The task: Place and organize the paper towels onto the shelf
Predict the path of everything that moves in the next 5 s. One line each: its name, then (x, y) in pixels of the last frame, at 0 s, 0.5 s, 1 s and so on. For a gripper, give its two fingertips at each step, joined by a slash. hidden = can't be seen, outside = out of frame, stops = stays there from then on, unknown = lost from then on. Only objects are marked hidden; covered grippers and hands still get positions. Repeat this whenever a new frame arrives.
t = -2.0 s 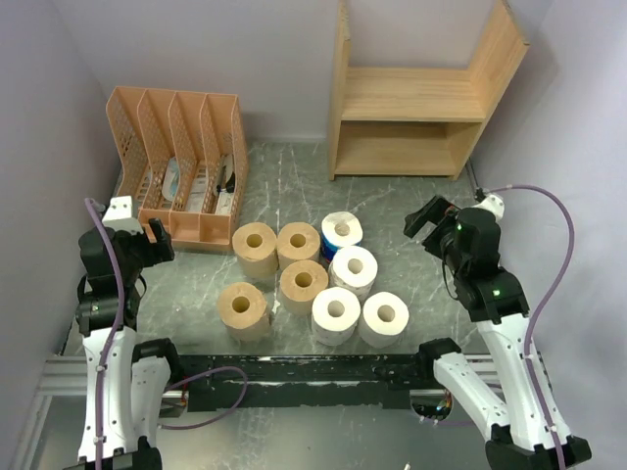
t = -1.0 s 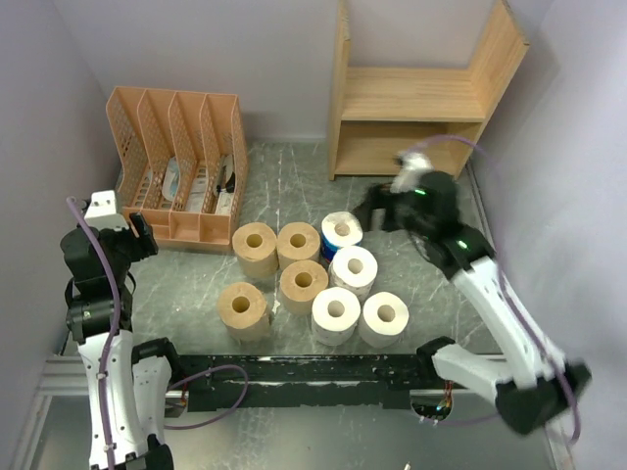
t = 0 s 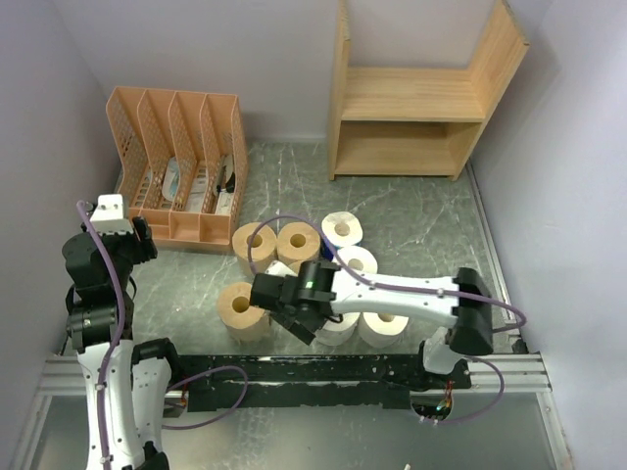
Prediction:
white dotted paper roll: (335, 316) (335, 316) (336, 313) (333, 308) (327, 262) (370, 200) (419, 169) (430, 157) (448, 150) (445, 150) (444, 147)
robot's left gripper: (122, 229)/(150, 227) (125, 229)/(152, 228) (126, 229)/(151, 228) (127, 229)/(152, 228) (130, 230)/(153, 230) (131, 230)/(152, 230) (136, 230)/(157, 231) stops
robot's right gripper: (313, 331)/(331, 304) (329, 330)/(346, 308) (329, 324)/(336, 312) (312, 318)/(321, 306) (303, 273)/(315, 262) (357, 207)/(368, 198) (400, 180)/(410, 173) (412, 166)/(422, 159) (433, 152)/(443, 147) (428, 152)/(438, 148) (429, 141)/(448, 136)

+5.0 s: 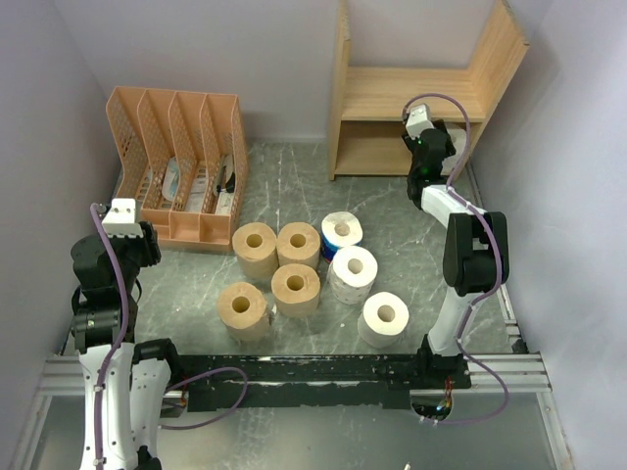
white dotted paper roll: (353, 274) (353, 274) (353, 274) (353, 274) (353, 274) (354, 273) (363, 225) (397, 177) (418, 160) (412, 162) (408, 154)
robot's right gripper: (429, 142)/(448, 136) (411, 139)/(447, 133) (333, 210)/(371, 196) (336, 272)/(363, 251) (333, 287)/(352, 268) (345, 282)/(354, 273) (351, 246)/(356, 242) (385, 189)/(391, 186) (405, 170)/(411, 166) (401, 172)/(407, 169) (400, 158)/(406, 155)

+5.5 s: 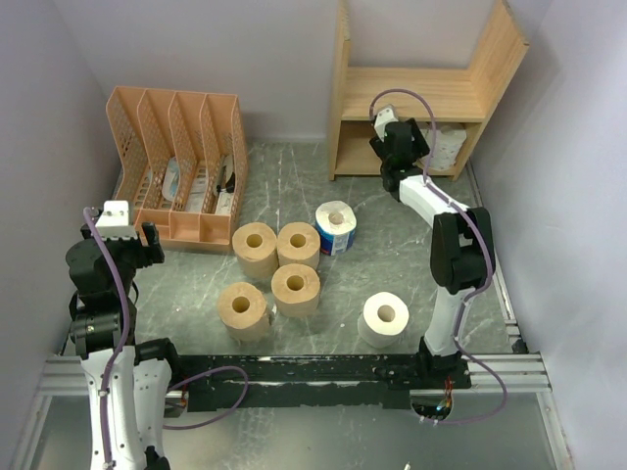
blue-wrapped paper roll: (335, 228) (335, 228) (335, 228) (335, 228) (335, 228) (335, 226) (335, 222) (347, 209) (365, 176) (367, 155) (368, 144)
robot's right gripper: (399, 152)/(423, 141) (387, 148)/(423, 139) (337, 234)/(361, 205) (331, 233)/(342, 201) (329, 236)/(336, 204) (327, 236)/(333, 208) (329, 228)/(332, 216) (340, 217)/(341, 214) (359, 185)/(361, 181) (361, 158)/(363, 154) (359, 149)/(362, 145)

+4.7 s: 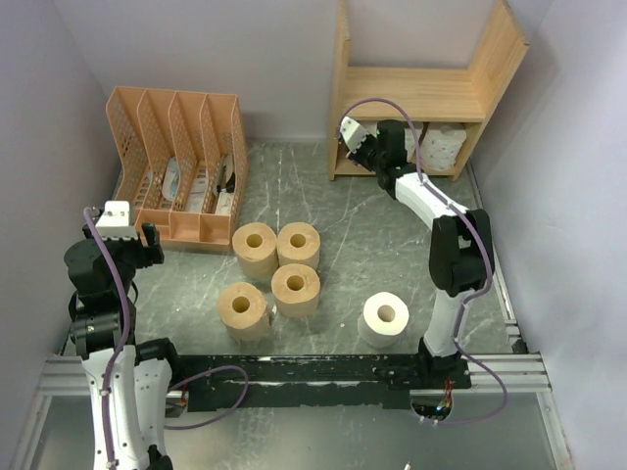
plain white paper roll: (383, 319) (383, 319) (383, 319) (383, 319) (383, 319) (383, 319) (383, 319) (383, 319) (383, 319) (382, 299) (380, 258)
robot's left gripper: (123, 231)/(157, 231) (122, 231)/(156, 231) (122, 231)/(156, 231) (124, 231)/(157, 231) (134, 229)/(167, 231) (192, 204)/(215, 225) (335, 256)/(330, 293) (380, 290)/(366, 323) (391, 316)/(377, 339) (387, 322)/(383, 329) (382, 260)/(380, 266)
robot's right gripper: (359, 150)/(362, 147) (364, 143)/(370, 137) (370, 152)/(395, 130) (332, 152)/(364, 129) (358, 239)/(392, 219) (365, 219)/(408, 218) (404, 170)/(450, 184) (439, 168)/(482, 191) (431, 168)/(475, 188) (448, 173)/(493, 194) (448, 180)/(492, 200)

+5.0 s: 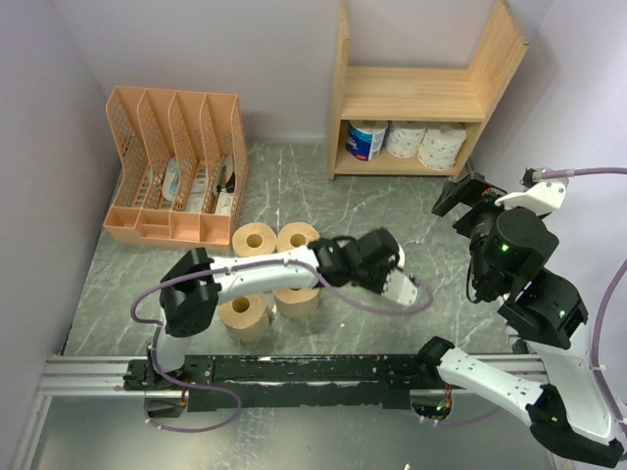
plain white paper roll: (381, 262) (366, 162) (357, 156) (357, 146) stops
robot's left gripper: (382, 270)/(380, 275) (374, 167)/(376, 174) (364, 159)/(366, 165) (364, 151)/(366, 157) (362, 144)/(366, 156) (348, 125)/(356, 145) (346, 123)/(355, 144) (346, 115)/(360, 141) (213, 93)/(248, 121) (146, 189)/(184, 204) (129, 193)/(169, 201)
robot's right gripper: (449, 180)/(493, 200) (446, 179)/(491, 199) (452, 179)/(495, 200) (450, 179)/(494, 200) (447, 182)/(490, 201) (444, 183)/(488, 202) (445, 184)/(489, 203) (449, 183)/(495, 201) (358, 234)/(395, 218) (290, 309)/(303, 274) (295, 308)/(305, 279)

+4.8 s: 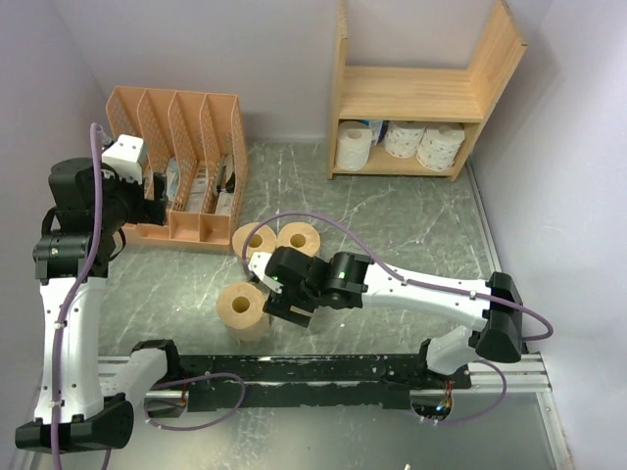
brown paper roll: hidden (296, 290) (298, 286) (335, 241) (455, 121) (455, 81) (458, 82) (458, 88) (461, 109) (455, 252) (459, 305)
robot's left gripper: (126, 188)/(167, 197) (131, 195)/(170, 203) (133, 198)/(172, 206) (133, 199)/(171, 206) (139, 199)/(175, 206) stops
robot's right gripper: (293, 312)/(304, 279) (292, 303)/(300, 279) (293, 295)/(294, 291) (310, 249)/(312, 246) (448, 109)/(453, 109) (462, 68)/(466, 69) (464, 75)/(468, 76) (454, 67)/(474, 73) (457, 43)/(487, 53) (408, 90)/(442, 92) (302, 251)/(320, 225)

